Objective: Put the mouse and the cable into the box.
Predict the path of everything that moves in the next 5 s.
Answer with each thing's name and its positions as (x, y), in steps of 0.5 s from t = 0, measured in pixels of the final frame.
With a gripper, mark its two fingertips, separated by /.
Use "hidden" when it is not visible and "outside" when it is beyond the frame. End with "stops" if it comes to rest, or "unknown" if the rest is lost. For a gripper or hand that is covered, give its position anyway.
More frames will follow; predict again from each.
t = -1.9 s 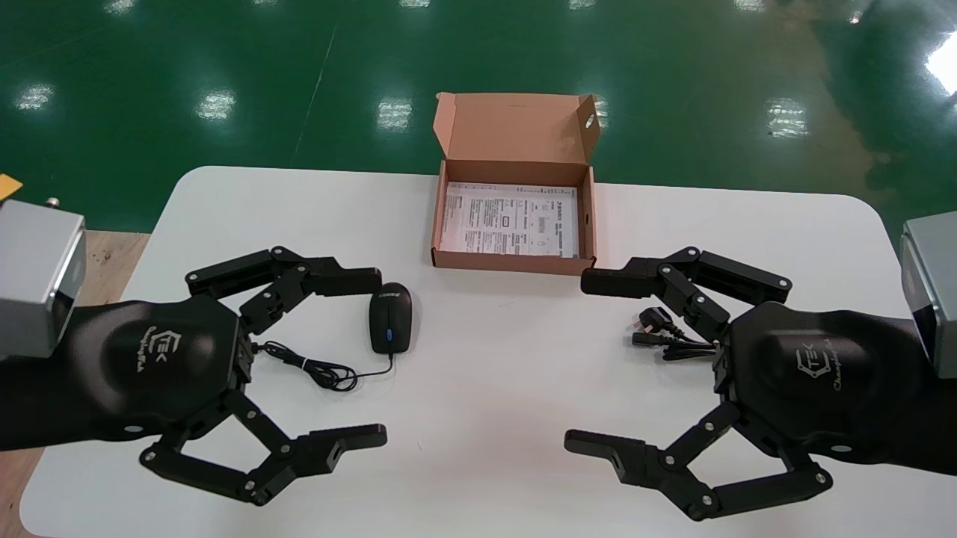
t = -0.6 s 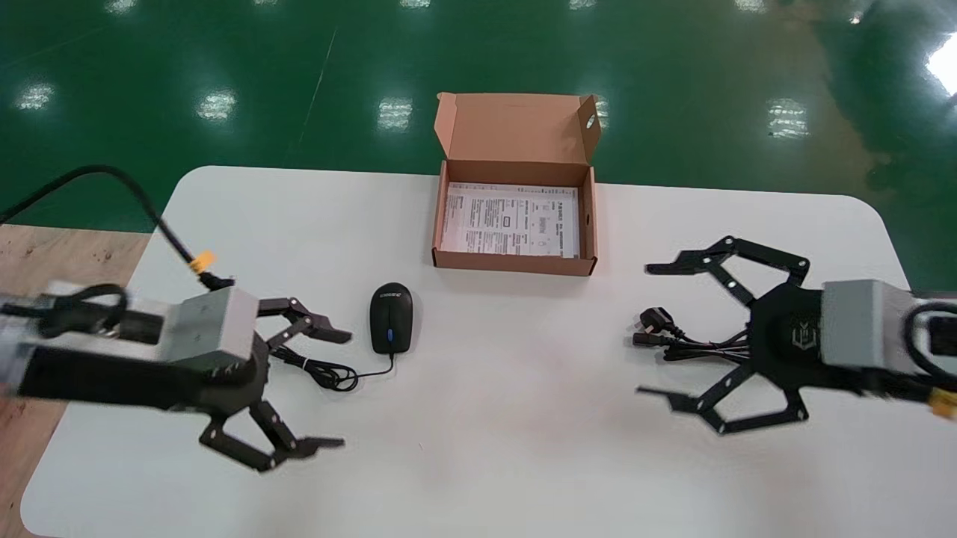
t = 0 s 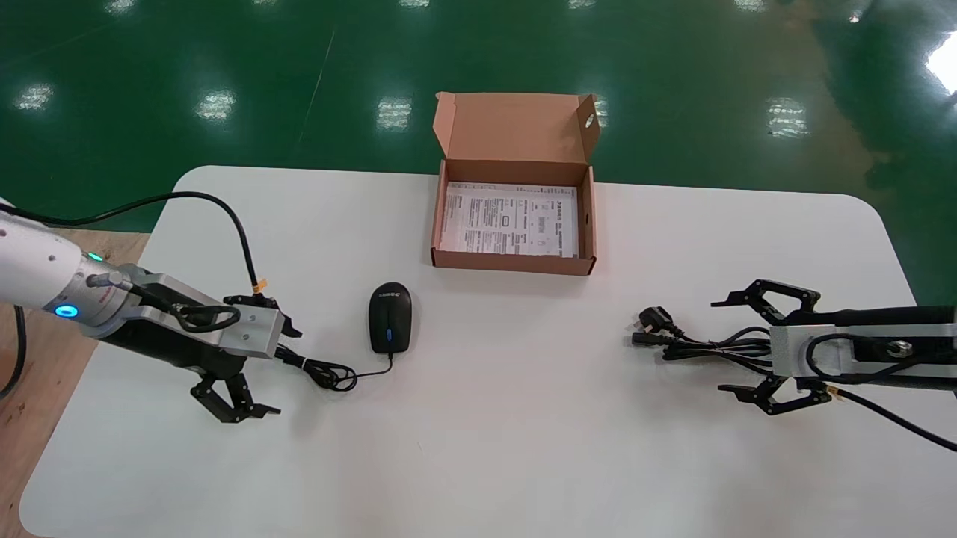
black wired mouse: (386, 323) (386, 323) (386, 323) (386, 323) (386, 323) (380, 301) hidden hidden hidden (372, 129) (517, 163)
bundled black power cable: (694, 342) (694, 342) (694, 342) (693, 340) (692, 338) (682, 288) (597, 187) (513, 168) (504, 210) (514, 234) (517, 238)
robot's left gripper: (272, 405)/(293, 345) (262, 398)/(284, 340) (263, 397)/(284, 341) (269, 391)/(285, 348) (277, 380)/(284, 362) (285, 321)/(287, 315) (266, 17)/(264, 10) outside outside outside (436, 53)/(434, 47)
robot's right gripper: (726, 362)/(721, 299) (730, 365)/(723, 305) (729, 364)/(722, 307) (723, 356)/(718, 315) (718, 343)/(715, 327) (704, 301)/(704, 296) (618, 163)/(618, 159) (538, 175)/(537, 171) (518, 211)/(518, 207) (524, 203)/(524, 197) (662, 117)/(672, 91)

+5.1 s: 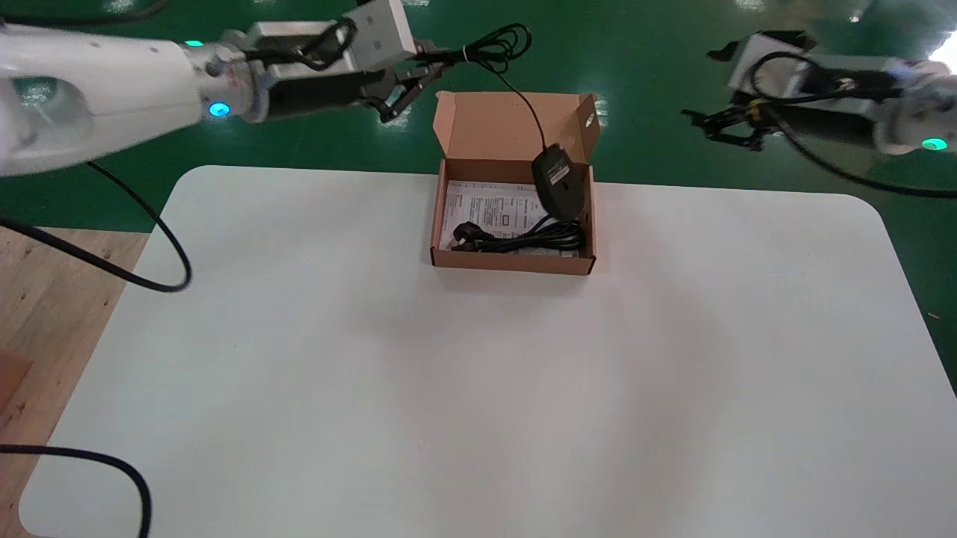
black wired mouse: (553, 172) (544, 189) (547, 193) (549, 194) stops
robot's left gripper: (445, 70)/(443, 65) (470, 139)/(468, 135) (477, 193)/(473, 191) (481, 202)/(474, 198) (480, 196)/(459, 182) (461, 190)/(427, 162) (432, 216)/(398, 165) (397, 318)/(378, 228) (363, 461)/(365, 327) (365, 447)/(366, 317) (368, 438)/(367, 311)
robot's right gripper: (704, 102)/(718, 70) (813, 116)/(847, 53) (828, 140)/(866, 67) (820, 151)/(856, 79) (779, 151)/(818, 81) (712, 166)/(751, 96) (654, 211)/(689, 136) (606, 317)/(628, 222) (585, 437)/(592, 309) (588, 425)/(596, 300) (589, 418)/(598, 296)

